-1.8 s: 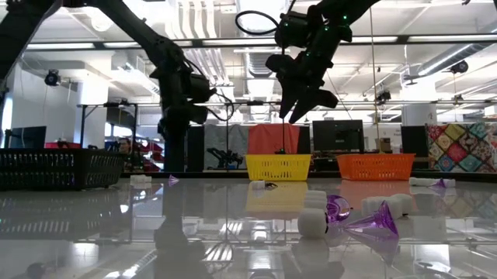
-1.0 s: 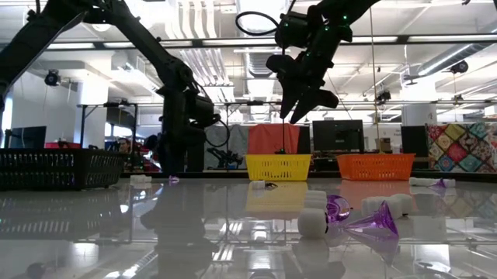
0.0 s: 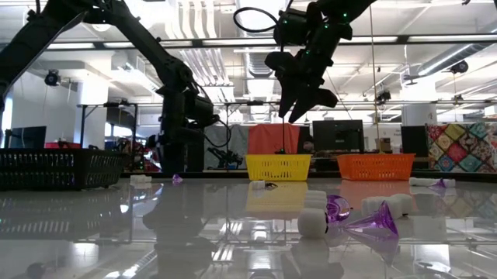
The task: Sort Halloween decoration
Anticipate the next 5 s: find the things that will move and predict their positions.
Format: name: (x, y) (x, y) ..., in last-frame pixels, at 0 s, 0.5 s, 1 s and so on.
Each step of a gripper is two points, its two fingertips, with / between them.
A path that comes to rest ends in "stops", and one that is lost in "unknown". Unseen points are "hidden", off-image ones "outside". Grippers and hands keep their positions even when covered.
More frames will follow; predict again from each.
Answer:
purple plastic goblet: (177, 179) (177, 179) (177, 179) (179, 179) (185, 178) (186, 178) (189, 178) (189, 178) (189, 178) (183, 161) (175, 140)
robot's left gripper: (166, 176)/(166, 176) (163, 168)/(163, 168) (176, 166)/(174, 166) (176, 168)/(173, 167) (176, 178)/(174, 178) (178, 172)/(178, 171) (188, 172)/(187, 171) (190, 170)/(190, 169) (188, 179)/(189, 178) (183, 180)/(183, 179) (175, 168)/(175, 168)

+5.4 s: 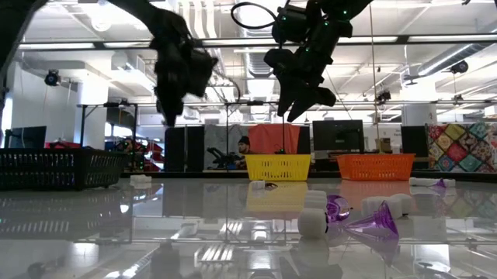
purple plastic goblet: (169, 123) (123, 105) (80, 122) hidden hidden hidden hidden hidden hidden hidden hidden
robot's left gripper: (171, 126)/(171, 126) (120, 99)/(120, 99) (69, 129)/(69, 129) (79, 138)/(79, 136) (76, 138)/(74, 131) (96, 105)/(92, 97) (99, 90)/(93, 82) (100, 92)/(93, 84) (100, 92)/(93, 84) (93, 100)/(86, 92) (92, 101)/(85, 93)
robot's right gripper: (281, 117)/(288, 122) (284, 119)/(291, 123) (284, 118)/(291, 123) (283, 118)/(291, 123) (282, 118)/(290, 123) (258, 109)/(265, 116) (253, 90)/(263, 100) (279, 76)/(295, 88) (365, 137)/(387, 144) (362, 188)/(392, 195) (377, 181)/(404, 186)

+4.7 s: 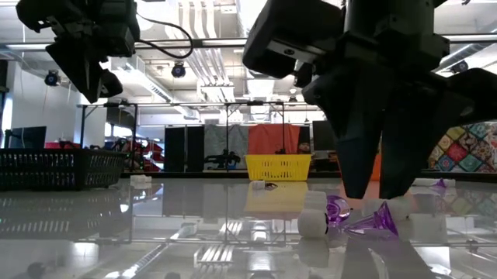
white toy bone: (388, 208) (395, 208) (395, 208) (395, 208) (395, 208) (392, 205) (393, 168) (394, 131) (373, 99) (374, 109) (376, 138)
robot's left gripper: (92, 101)/(84, 93) (92, 101)/(85, 93) (94, 101)/(87, 93) (96, 100)/(90, 92) (97, 100)/(91, 92) (98, 100)/(92, 92) (98, 100)/(92, 92) (100, 100)/(93, 92) (100, 100)/(93, 92) (106, 105)/(102, 98) (107, 110)/(106, 105)
robot's right gripper: (369, 203)/(398, 208) (380, 171)/(410, 177) (392, 179)/(429, 184) (380, 179)/(419, 184) (381, 191)/(420, 197) (379, 226)/(408, 230) (387, 217)/(389, 217) (378, 144)/(379, 144) (365, 99)/(366, 99) (377, 114)/(378, 113) (373, 140)/(373, 140)

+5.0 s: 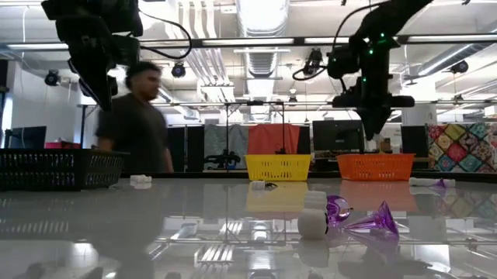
robot's left gripper: (107, 110)/(106, 105) (96, 112)/(96, 106) (98, 114)/(97, 108) (102, 120)/(101, 115) (99, 120)/(99, 114) (83, 121)/(80, 115) (84, 117)/(80, 112) (85, 112)/(80, 107) (83, 108)/(78, 101) (82, 105)/(77, 98) (82, 104)/(77, 97)
robot's right gripper: (373, 140)/(373, 140) (378, 142)/(381, 142) (374, 145)/(382, 144) (362, 117)/(372, 118) (366, 107)/(378, 109) (402, 90)/(419, 90) (495, 66)/outside outside outside outside outside

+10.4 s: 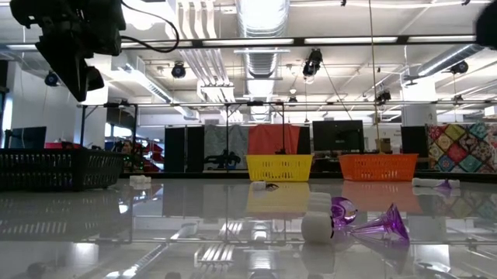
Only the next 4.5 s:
black toy spider: hidden (468, 132) (347, 130) (301, 129) hidden hidden hidden hidden hidden hidden
robot's left gripper: (80, 99)/(75, 92) (81, 99)/(76, 92) (81, 99)/(76, 92) (81, 99)/(76, 92) (81, 99)/(76, 92) (80, 100)/(77, 93) (88, 106)/(89, 99) (113, 117)/(115, 110) (134, 129)/(137, 125) (143, 159)/(148, 157)
robot's right gripper: outside (465, 128)/(465, 128) (346, 129)/(347, 129) (301, 128)/(301, 128) (292, 142)/(293, 142) (292, 140)/(293, 141) (292, 124)/(299, 127) (304, 116)/(310, 118) (318, 114)/(324, 117) (317, 112)/(323, 114)

